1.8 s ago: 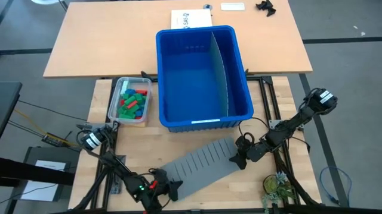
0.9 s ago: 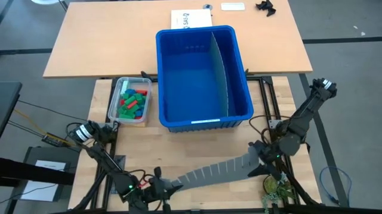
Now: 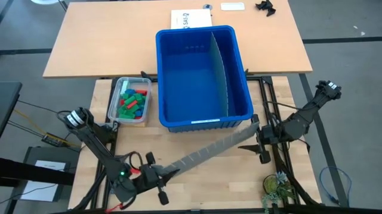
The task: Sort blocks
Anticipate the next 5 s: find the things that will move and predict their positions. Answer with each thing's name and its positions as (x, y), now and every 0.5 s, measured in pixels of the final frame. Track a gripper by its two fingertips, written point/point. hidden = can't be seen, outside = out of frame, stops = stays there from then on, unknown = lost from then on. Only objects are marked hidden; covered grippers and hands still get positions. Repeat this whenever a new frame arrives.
gray slotted divider: (209, 150) (201, 133) (216, 128) (219, 126) (218, 124) (215, 128) (212, 134) (209, 138) (207, 138) (206, 137) (206, 141)
robot's left gripper: (180, 166)/(180, 167) (169, 149)/(170, 150) (183, 150)/(183, 151) (187, 147)/(187, 148) (185, 138)/(186, 141) (160, 135)/(169, 145) (163, 147)/(168, 161) (174, 130)/(178, 144) (190, 112)/(193, 124) (202, 117)/(205, 128) (207, 125)/(207, 126)
robot's right gripper: (238, 147)/(235, 137) (240, 142)/(238, 131) (226, 142)/(224, 130) (233, 140)/(230, 130) (231, 129)/(230, 127) (227, 124)/(227, 122) (223, 137)/(223, 136) (216, 145)/(216, 144) (214, 144)/(214, 143) stops

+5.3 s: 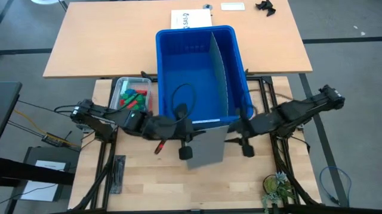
gray slotted divider: (206, 146) (206, 145) (206, 144) (205, 146) (205, 150) (205, 153) (207, 155) (207, 153) (206, 165) (205, 176) (204, 181)
robot's left gripper: (205, 129)/(205, 130) (202, 143)/(202, 144) (198, 145)/(199, 146) (196, 148)/(196, 150) (196, 150)/(196, 151) (197, 152)/(197, 154) (197, 153)/(197, 154) (197, 151)/(197, 154) (195, 145)/(197, 151) (184, 137)/(187, 143) (182, 145)/(186, 154)
robot's right gripper: (226, 141)/(225, 134) (246, 146)/(243, 137) (231, 144)/(231, 135) (238, 151)/(236, 143) (238, 147)/(236, 137) (235, 147)/(234, 138) (229, 148)/(228, 144) (228, 145)/(228, 145) (229, 147)/(229, 146) (230, 156)/(229, 149) (232, 169)/(228, 161)

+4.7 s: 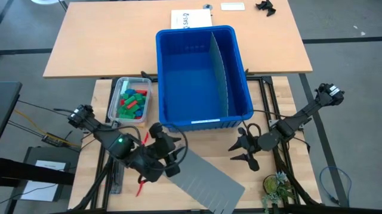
gray slotted divider: (204, 181) (204, 181) (204, 181) (204, 181) (204, 181) (204, 181) (206, 181) (208, 182) (209, 183) stops
robot's left gripper: (181, 138)/(185, 146) (180, 147)/(183, 156) (175, 151)/(178, 158) (179, 159)/(183, 163) (176, 157)/(180, 160) (170, 155)/(175, 158) (174, 158)/(178, 161) (177, 159)/(182, 162) (178, 157)/(183, 159) (182, 157)/(186, 161) (189, 174)/(192, 179)
robot's right gripper: (231, 160)/(229, 151) (231, 172)/(227, 165) (234, 179)/(230, 172) (243, 195)/(237, 188) (242, 200)/(236, 194) (242, 201)/(236, 195) (241, 201)/(236, 195) (241, 201)/(236, 196) (238, 194)/(234, 189) (245, 199)/(241, 194) (241, 197)/(238, 192)

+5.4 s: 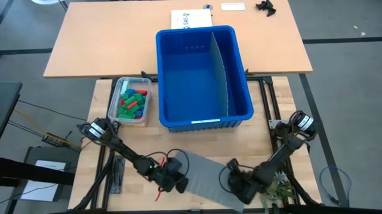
gray slotted divider: (209, 180) (202, 165) (202, 165) (202, 165) (202, 165) (203, 166) (204, 166) (204, 165) (203, 167) (200, 167) (196, 167)
robot's left gripper: (184, 176)/(188, 180) (181, 169)/(185, 172) (171, 164)/(176, 168) (162, 159)/(166, 162) (163, 159)/(167, 161) (166, 159)/(169, 161) stops
robot's right gripper: (229, 177)/(228, 174) (223, 160)/(222, 156) (231, 158)/(233, 151) (240, 165)/(245, 160) (241, 165)/(247, 162) (234, 168)/(240, 166) (235, 166)/(240, 164) (236, 166)/(240, 163) (236, 169)/(239, 166) (232, 171)/(233, 166) (229, 168)/(231, 164)

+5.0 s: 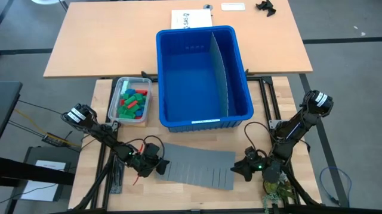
gray slotted divider: (196, 167) (196, 168) (199, 170) (203, 168) (206, 166) (206, 166) (207, 165) (209, 164) (210, 162) stops
robot's left gripper: (168, 160)/(171, 162) (170, 163)/(170, 163) (168, 166)/(169, 166) (173, 168)/(173, 169) (177, 170)/(177, 171) (178, 169)/(178, 169) (178, 169)/(178, 170) (179, 166)/(179, 169) (177, 165)/(178, 173) (180, 157)/(180, 164) (182, 161)/(182, 164)
robot's right gripper: (229, 168)/(231, 164) (230, 169)/(231, 165) (241, 179)/(240, 174) (255, 176)/(250, 170) (244, 155)/(242, 145) (243, 159)/(241, 148) (243, 160)/(242, 152) (243, 158)/(243, 158) (248, 157)/(248, 157) stops

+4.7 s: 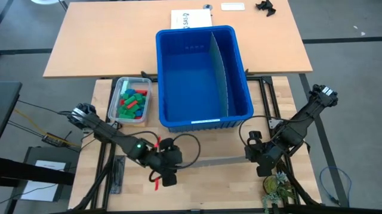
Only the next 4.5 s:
gray slotted divider: (211, 162) (215, 158) (215, 120) (210, 90) (205, 81) (203, 79) (200, 79) (197, 79) (196, 79) (194, 74)
blue plastic bin: (202, 78) (202, 78) (202, 78) (202, 78) (202, 78) (201, 79) (198, 79) (196, 80) stops
robot's left gripper: (181, 160)/(182, 167) (183, 160)/(183, 161) (176, 120)/(176, 121) (170, 88)/(170, 89) (167, 82)/(167, 83) (163, 80)/(163, 80) (161, 79)/(161, 79) (159, 76)/(159, 77) (158, 75)/(158, 76) (156, 70)/(156, 70)
robot's right gripper: (247, 157)/(247, 157) (249, 157)/(249, 157) (252, 114)/(252, 114) (244, 82)/(244, 82) (236, 75)/(236, 75) (231, 74)/(231, 74) (230, 72)/(230, 72) (226, 73)/(226, 73) (225, 74)/(225, 74) (224, 69)/(224, 69)

